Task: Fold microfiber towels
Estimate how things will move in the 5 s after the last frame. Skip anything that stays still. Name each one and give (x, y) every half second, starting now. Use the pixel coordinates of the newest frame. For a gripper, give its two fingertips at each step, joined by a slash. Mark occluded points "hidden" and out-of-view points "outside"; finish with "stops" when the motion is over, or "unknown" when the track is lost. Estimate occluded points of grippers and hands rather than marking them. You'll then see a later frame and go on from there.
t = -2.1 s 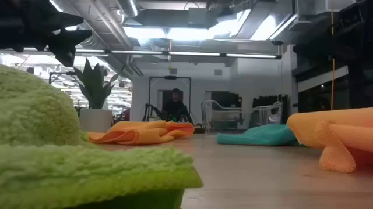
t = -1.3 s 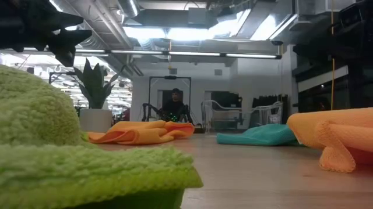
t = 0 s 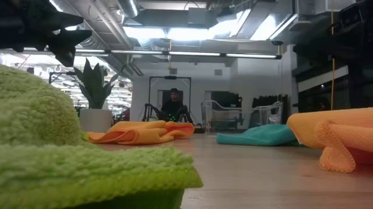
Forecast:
robot's left gripper: (90, 32)/(82, 21) (90, 32)/(82, 21) (90, 32)/(82, 21) (90, 32)/(82, 21) (95, 41)/(91, 33) stops
robot's right gripper: (303, 45)/(289, 50) (303, 45)/(289, 50) (299, 44)/(287, 50) (299, 39)/(287, 50) (306, 5)/(292, 20) outside/(286, 3) (237, 37)/(234, 48) (188, 86)/(192, 89) (166, 124)/(172, 121) (167, 124)/(171, 122) (168, 127)/(171, 125)

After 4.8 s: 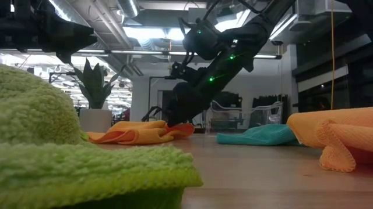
orange microfiber towel: (142, 133) (145, 122) (148, 112) (154, 103) (163, 97) (171, 90) (174, 87) (176, 86) (170, 79) (165, 77) (164, 79)
robot's left gripper: (96, 38)/(92, 31) (96, 38)/(92, 31) (94, 33)/(88, 24) outside outside (149, 3)/outside (170, 23)/(169, 15) (143, 74)/(145, 69) (125, 93)/(127, 90) (125, 93)/(127, 90) (110, 105)/(112, 103)
robot's right gripper: (167, 125)/(171, 123) (167, 125)/(169, 124) (169, 77)/(169, 77) outside outside outside outside outside outside outside outside

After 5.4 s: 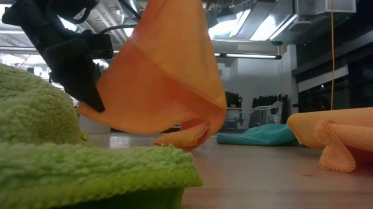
orange microfiber towel: (163, 80) (163, 81) (168, 82) (173, 80) (143, 59) (119, 46) (127, 94) (132, 106) (127, 109) (125, 119) (124, 130)
robot's left gripper: (101, 111)/(102, 109) (88, 117)/(87, 116) (92, 115)/(92, 115) (76, 47)/(76, 47) outside outside (28, 43)/(28, 43) (50, 68)/(50, 68) (38, 68)/(37, 68) (38, 70)/(38, 70) (11, 97)/(11, 97)
robot's right gripper: outside outside outside outside outside outside (174, 57)/(174, 57) (176, 67)/(176, 67) (187, 79)/(187, 79) (200, 94)/(200, 94) (208, 112)/(208, 112)

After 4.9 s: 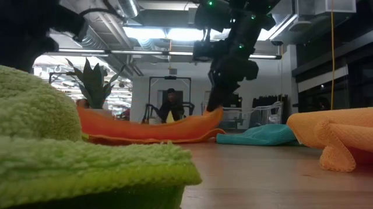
orange microfiber towel: (125, 129) (121, 133) (118, 135) (117, 136) stops
robot's left gripper: (15, 93)/(15, 93) (9, 88)/(2, 87) (22, 54)/(13, 53) (46, 82)/(45, 80) (4, 128)/(2, 131) (41, 112)/(41, 112) (16, 126)/(16, 130) (35, 110)/(35, 111) (58, 104)/(59, 103) (63, 103)/(64, 102) (62, 103)/(63, 102)
robot's right gripper: (207, 111)/(207, 111) (212, 113)/(210, 112) (225, 96)/(221, 96) (191, 97)/(189, 99) (210, 127)/(208, 128) (212, 129)/(210, 130) (219, 133)/(217, 134) (212, 120)/(212, 117) (206, 130)/(206, 127) (198, 127)/(201, 122) (160, 98)/(159, 103)

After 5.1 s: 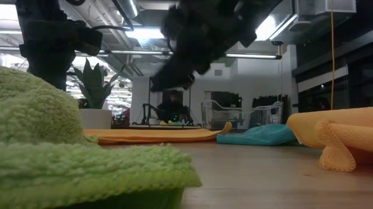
orange microfiber towel: (114, 136) (114, 136) (114, 136) (114, 136) (114, 136) (114, 136) (114, 136) (114, 136) (114, 136) (114, 136) (99, 139)
green microfiber towel: (70, 154) (71, 154) (72, 154) (85, 164) (173, 129) (254, 100) (307, 96) (322, 122) stops
orange microfiber towel: (338, 136) (338, 136) (338, 136) (338, 136) (342, 135) (344, 135) (344, 139) (344, 142) stops
robot's left gripper: (61, 104)/(63, 102) (68, 102)/(70, 102) (73, 101)/(75, 101) (73, 103)/(77, 100) (84, 100)/(87, 96) (89, 97)/(93, 93) (93, 96)/(96, 92) (93, 96)/(96, 92) (93, 96)/(95, 92) (114, 53)/(112, 46) (124, 16)/(123, 10)
robot's right gripper: (149, 81)/(148, 89) (100, 38)/(105, 54) (27, 115)/(52, 124) (53, 146)/(55, 146) (185, 95)/(185, 95) (233, 26)/(233, 26) (312, 55)/(312, 55) (313, 49)/(316, 49) (220, 59)/(229, 65) (145, 100)/(157, 104) (110, 137)/(123, 137)

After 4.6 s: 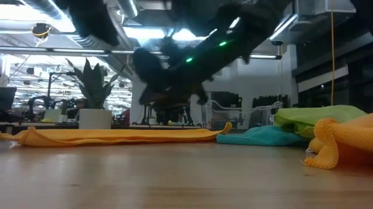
orange microfiber towel: (114, 136) (95, 140) (82, 151) (82, 157) stops
robot's left gripper: (117, 42)/(115, 35) (124, 16)/(123, 10) (124, 17)/(123, 10) (124, 16)/(123, 10) (119, 11)/(117, 3) (111, 12)/(109, 3) (115, 17)/(113, 8) (119, 21)/(118, 13) (124, 40)/(124, 35) (123, 68)/(123, 69) (144, 106)/(145, 105)
robot's right gripper: (137, 104)/(149, 107) (96, 140)/(109, 141) (98, 149)/(96, 154) (117, 118)/(114, 124) (188, 93)/(186, 100) (202, 49)/(201, 56) (227, 55)/(225, 59) (198, 112)/(205, 115) (181, 122)/(189, 126) (183, 127)/(192, 128) (183, 126)/(191, 128)

